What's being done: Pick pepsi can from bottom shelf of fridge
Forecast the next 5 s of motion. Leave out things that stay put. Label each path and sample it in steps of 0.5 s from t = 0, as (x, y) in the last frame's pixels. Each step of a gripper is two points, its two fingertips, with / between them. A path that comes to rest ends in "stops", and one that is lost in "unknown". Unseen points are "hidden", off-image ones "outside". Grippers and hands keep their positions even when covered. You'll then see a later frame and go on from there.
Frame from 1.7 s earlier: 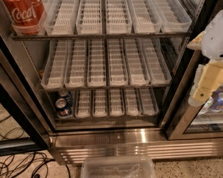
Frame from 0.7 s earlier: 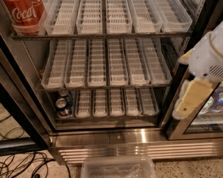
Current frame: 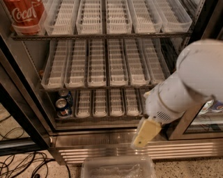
robot gripper with yellow fingers: (135, 147)/(144, 95) (126, 155)/(135, 103) (116, 162)/(126, 111) (106, 169)/(118, 119) (95, 168)/(110, 123) (84, 162)/(103, 121) (78, 160)/(98, 119) (75, 158)/(96, 118) (69, 150)/(93, 113) (63, 142)/(91, 109) (59, 139)/(89, 110)

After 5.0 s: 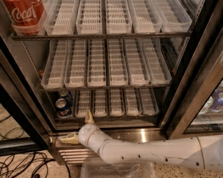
robot gripper with yellow fingers: (59, 139)/(89, 110) (55, 139)/(85, 111) (51, 139)/(82, 113) (55, 127)/(75, 113) (59, 121)/(72, 114) (58, 120)/(73, 112) (53, 120)/(74, 109) (49, 120)/(74, 107) (49, 119)/(73, 107) (51, 116)/(72, 106) (55, 111)/(74, 104)

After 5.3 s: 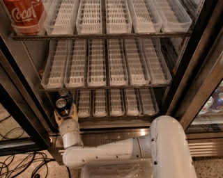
blue Pepsi can: (63, 107) (63, 107) (64, 107) (64, 107) (64, 107) (64, 103) (65, 100) (76, 99) (89, 95) (88, 97) (89, 99)
blue Pepsi can: (66, 98) (66, 98) (66, 98) (66, 98) (66, 98) (66, 99) (64, 105) (64, 107) stops
robot gripper with yellow fingers: (55, 111)/(74, 104) (55, 110)/(72, 104) (55, 109)/(71, 104) (55, 109)/(71, 103) (55, 109)/(71, 103) (55, 105)/(71, 99) (56, 103)/(74, 97) (67, 104)/(84, 97) (81, 100)/(97, 92) (80, 103)/(96, 95) (80, 105)/(96, 97)

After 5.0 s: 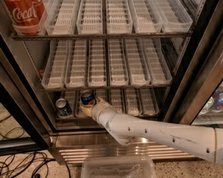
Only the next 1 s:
blue Pepsi can: (89, 99) (91, 109) (94, 120)
robot gripper with yellow fingers: (80, 105)/(96, 97) (82, 116)/(99, 107) (85, 128)/(102, 119)

